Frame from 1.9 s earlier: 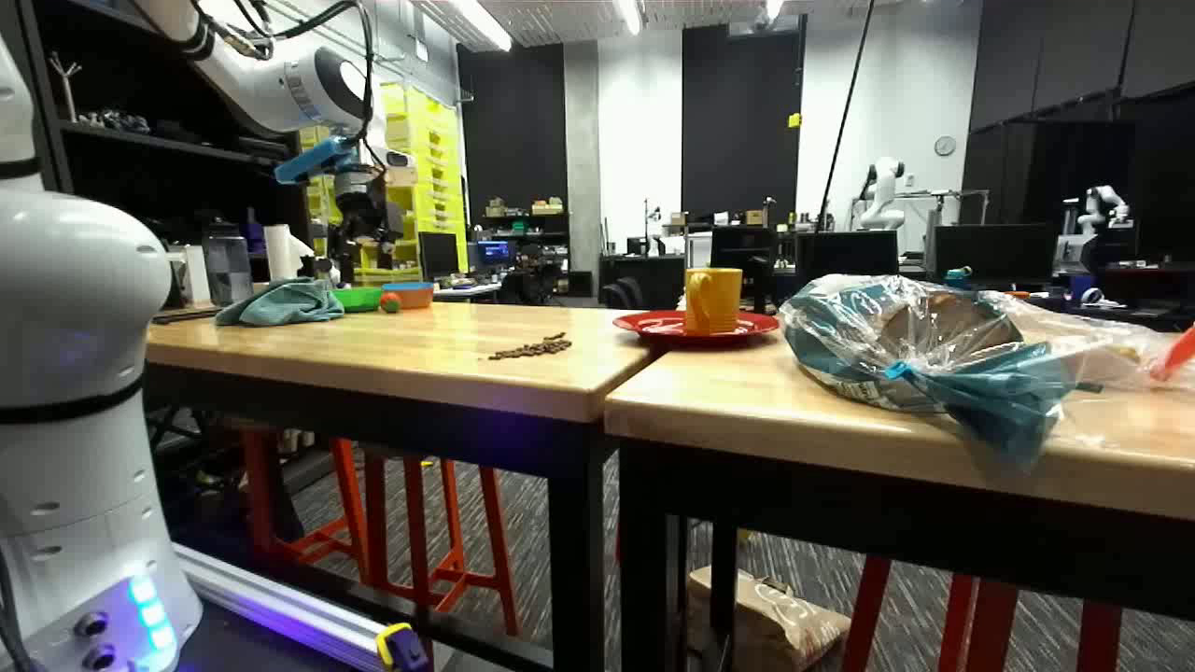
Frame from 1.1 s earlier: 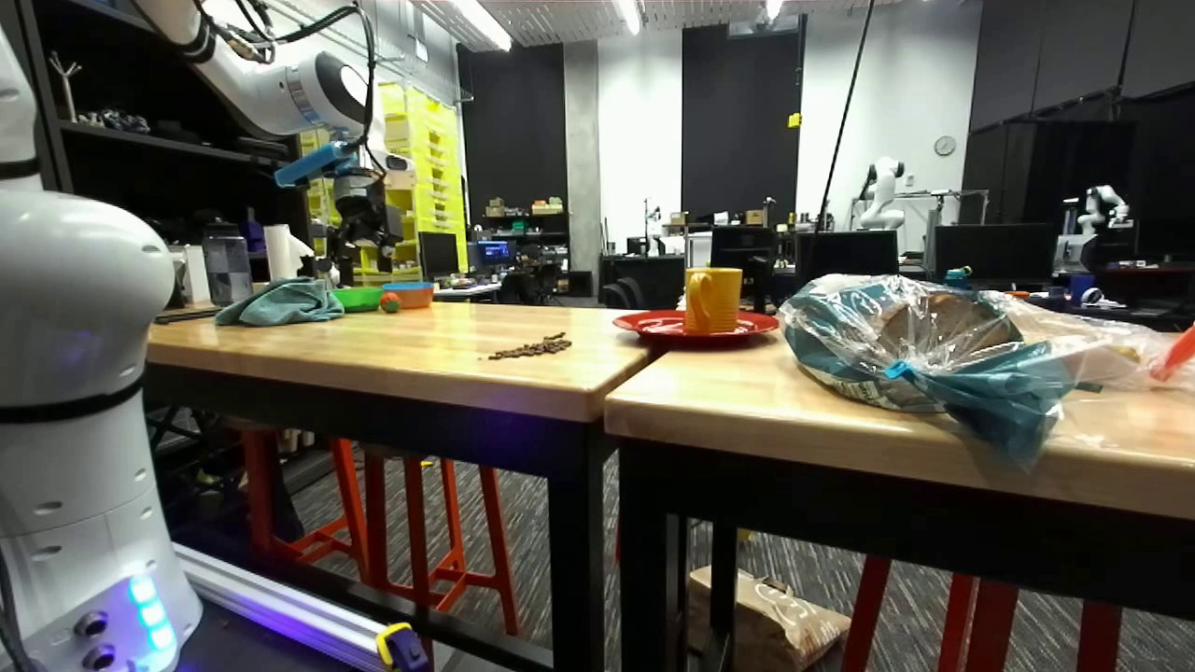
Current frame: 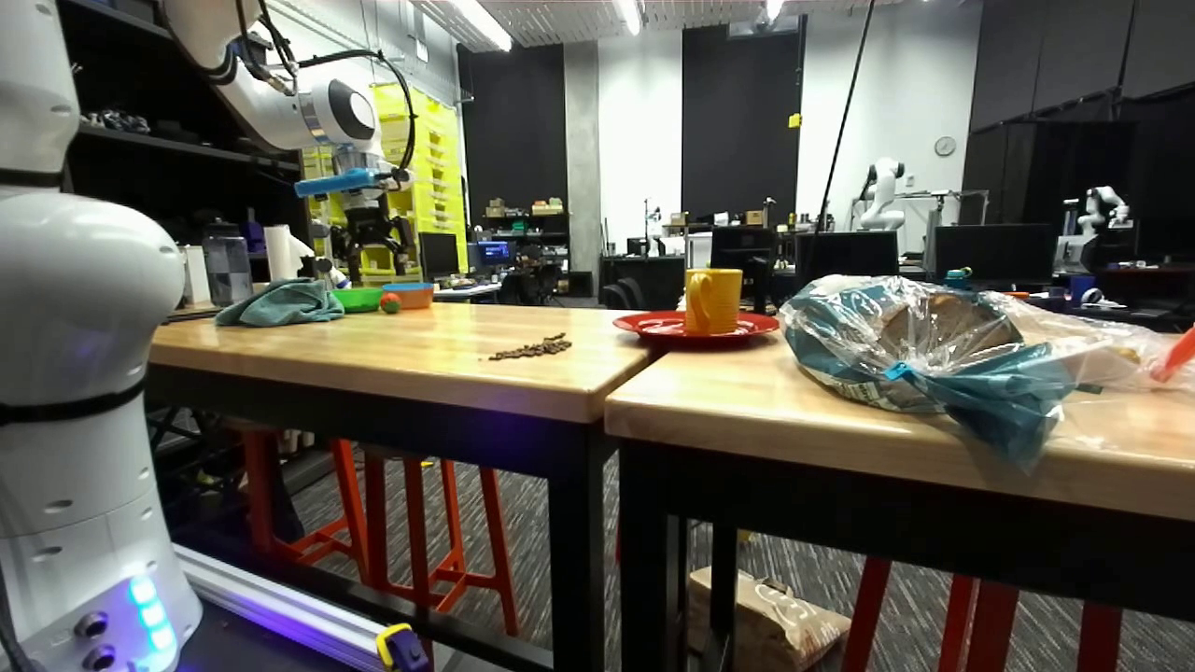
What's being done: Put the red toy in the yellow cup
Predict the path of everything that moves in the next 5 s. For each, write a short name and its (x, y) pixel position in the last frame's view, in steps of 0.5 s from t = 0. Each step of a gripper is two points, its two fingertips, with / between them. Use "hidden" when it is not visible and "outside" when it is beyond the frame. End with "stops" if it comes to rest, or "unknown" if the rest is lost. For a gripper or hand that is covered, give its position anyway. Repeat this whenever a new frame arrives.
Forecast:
red toy strawberry: (390, 302) (390, 302) (390, 302) (390, 302) (390, 302) (390, 302) (390, 302) (390, 301) (383, 287) (387, 276) (414, 263)
gripper: (400, 278)/(358, 283) (407, 282)/(365, 285) (397, 290)/(354, 292) (396, 299)/(354, 303) (400, 300)/(359, 306) (406, 301)/(369, 307) (404, 307)/(383, 310) (403, 308)/(382, 311) (398, 297)/(375, 299) (398, 284)/(375, 286) (429, 273)/(405, 275)

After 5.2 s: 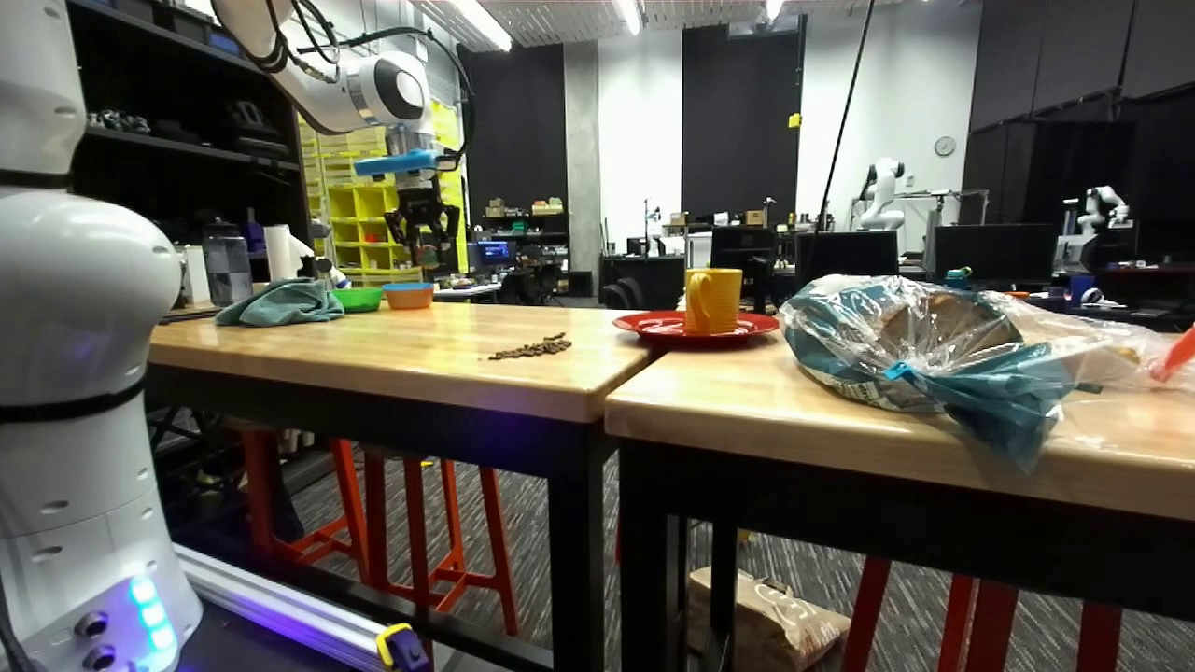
red toy strawberry: (428, 258) (456, 242) (496, 229) (545, 210) (592, 203) (631, 211) (663, 220) (685, 228) (695, 235) hidden hidden
gripper: (442, 266)/(419, 268) (471, 252)/(448, 254) (511, 243)/(488, 245) (558, 220)/(535, 223) (606, 212)/(584, 217) (644, 221)/(622, 226) (680, 229)/(657, 233) (701, 236)/(678, 241) (708, 245)/(685, 249) (710, 249)/(683, 255) (717, 238)/(676, 248)

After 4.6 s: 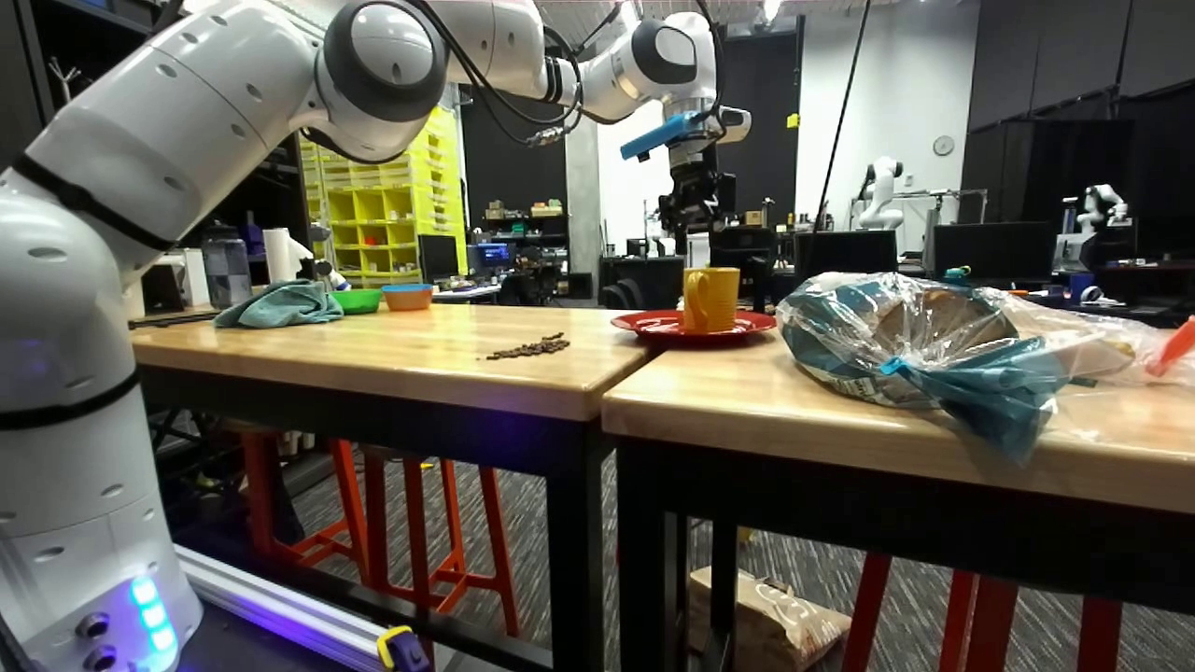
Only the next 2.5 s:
gripper: (713, 248)/(682, 254) (714, 236)/(674, 245) (689, 220)/(650, 228) (653, 213)/(614, 219) (611, 212)/(573, 216) (579, 210)/(538, 212)

